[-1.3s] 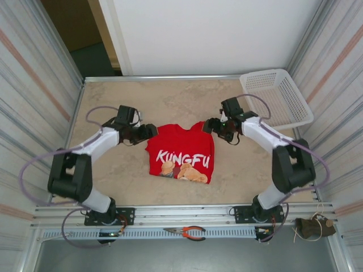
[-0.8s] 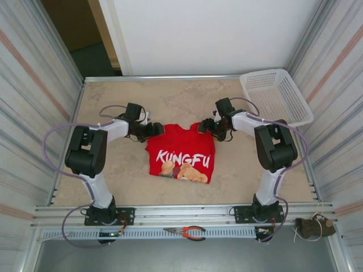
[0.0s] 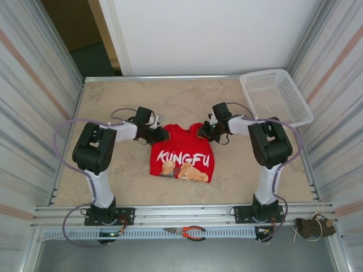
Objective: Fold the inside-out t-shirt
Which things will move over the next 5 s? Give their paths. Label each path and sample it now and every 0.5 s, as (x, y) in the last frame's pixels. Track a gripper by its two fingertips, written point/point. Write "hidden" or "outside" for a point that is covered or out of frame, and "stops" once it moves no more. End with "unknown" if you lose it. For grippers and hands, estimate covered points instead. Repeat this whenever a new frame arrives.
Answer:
red printed t-shirt: (182, 152) (185, 127) (182, 125) (179, 149) (179, 150) (179, 151) (179, 151) (179, 151) (179, 151) (176, 148) (155, 135)
robot's left gripper: (167, 140)/(170, 139) (169, 103)/(170, 103) (164, 125)/(165, 125) (160, 140)/(161, 140) (153, 149)/(160, 147) (160, 133)/(170, 130) (161, 147)/(170, 144) (154, 138)/(166, 134) (150, 160)/(162, 154) (160, 154)/(161, 154) (128, 128)/(129, 128)
robot's right gripper: (198, 136)/(200, 137) (199, 99)/(200, 100) (200, 121)/(200, 121) (198, 139)/(199, 139) (201, 139)/(207, 142) (196, 134)/(197, 134) (199, 144)/(200, 145) (197, 138)/(199, 139) (198, 155)/(200, 155) (198, 137)/(204, 139) (221, 130)/(227, 134)

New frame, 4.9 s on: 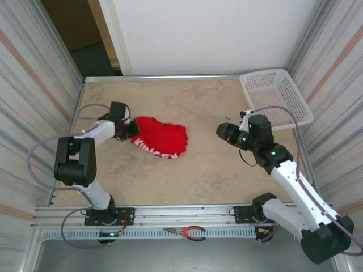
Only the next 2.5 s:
red printed t-shirt: (161, 138) (133, 126) stops
robot's left gripper: (137, 133)/(138, 133) (108, 124)/(119, 121) (92, 109)/(110, 101) (108, 134)/(128, 133) (109, 130)/(128, 130) (111, 126)/(130, 127)
robot's right gripper: (217, 128)/(224, 132) (224, 135)/(235, 141) (243, 123)/(261, 132) (248, 132)/(267, 137) (250, 125)/(269, 130) (247, 125)/(265, 129)

